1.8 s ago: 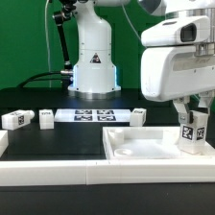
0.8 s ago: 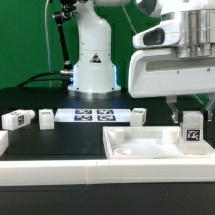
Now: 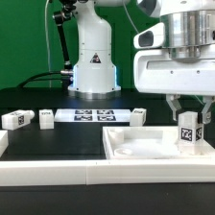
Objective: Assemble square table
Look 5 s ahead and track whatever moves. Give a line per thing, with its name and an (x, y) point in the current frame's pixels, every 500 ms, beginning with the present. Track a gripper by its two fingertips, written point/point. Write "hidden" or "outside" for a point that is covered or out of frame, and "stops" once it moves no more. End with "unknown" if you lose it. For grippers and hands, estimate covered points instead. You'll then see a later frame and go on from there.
gripper: (184, 121)/(200, 122) (179, 121)/(207, 123) (176, 121)/outside (178, 123)/(213, 118) (180, 125)/(210, 118) (188, 123)/(201, 120) (186, 122)/(202, 120) (185, 121)/(203, 121) (187, 120)/(203, 122) (185, 119)/(206, 123) (175, 121)/outside

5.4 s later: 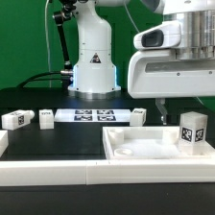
white table leg: (192, 135) (192, 135) (192, 135) (192, 135) (192, 135) (189, 135) (183, 135) (185, 135) stops
white square tabletop: (153, 146) (153, 146) (153, 146) (153, 146) (153, 145) (150, 145) (146, 144) (148, 145) stops
gripper: (173, 124)/outside (180, 125)/outside (182, 126)/(213, 120) (190, 124)/(205, 122) (185, 124)/(204, 124) (182, 123)/(201, 125) (175, 123)/(193, 126) (166, 101)/(208, 104) (157, 100)/(198, 102) (151, 104)/(191, 106) (144, 101)/(183, 103)

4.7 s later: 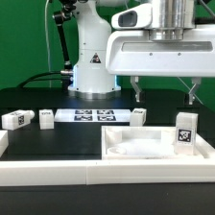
gripper: (146, 102)/(185, 103) (136, 103)/(173, 104) (126, 104)/(159, 105) (119, 105)/(149, 106) (116, 106)/(144, 107) (117, 106)/(145, 108) (117, 105)/(145, 107) (115, 104)/(142, 106) (114, 108)/(142, 109) (119, 110)/(146, 112) (123, 113)/(150, 115)

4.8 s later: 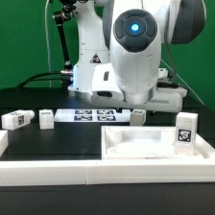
white table leg: (138, 117) (138, 117) (138, 117) (137, 117) (134, 116) (130, 111) (126, 107) (121, 99) (121, 94) (118, 92) (118, 91)
gripper: (122, 112)/(150, 114) (122, 112)/(150, 114) (124, 116)/(152, 118) (123, 119)/(150, 121) (130, 120)/(142, 121) (123, 112)/(136, 112) (120, 110)/(133, 110) (112, 96)/(126, 95) (113, 93)/(128, 92) (112, 83)/(127, 83) (109, 82)/(124, 81)

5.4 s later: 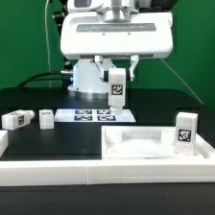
white table leg: (117, 91) (110, 99) (110, 104) (116, 111) (119, 115) (120, 122) (121, 129) (121, 131) stops
gripper: (108, 81)/(124, 81) (97, 87)/(115, 88) (98, 92)/(116, 92) (107, 98)/(126, 98) (110, 102)/(129, 103) (111, 109)/(129, 110) (112, 116)/(131, 117) (112, 119)/(130, 120) (112, 119)/(130, 120) (101, 120)/(141, 123) (103, 111)/(144, 114)

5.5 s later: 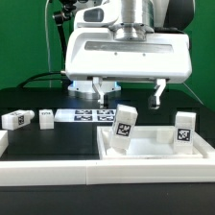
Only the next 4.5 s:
white table leg: (184, 134) (184, 134) (184, 134) (185, 134) (188, 133) (189, 133) stops
gripper: (108, 106)/(149, 107) (112, 112)/(153, 109) (101, 119)/(142, 116) (110, 119)/(135, 117) (113, 119)/(131, 118) (114, 119)/(131, 119) (119, 119)/(131, 121) (123, 118)/(132, 121) (109, 118)/(139, 122) (105, 119)/(144, 121)

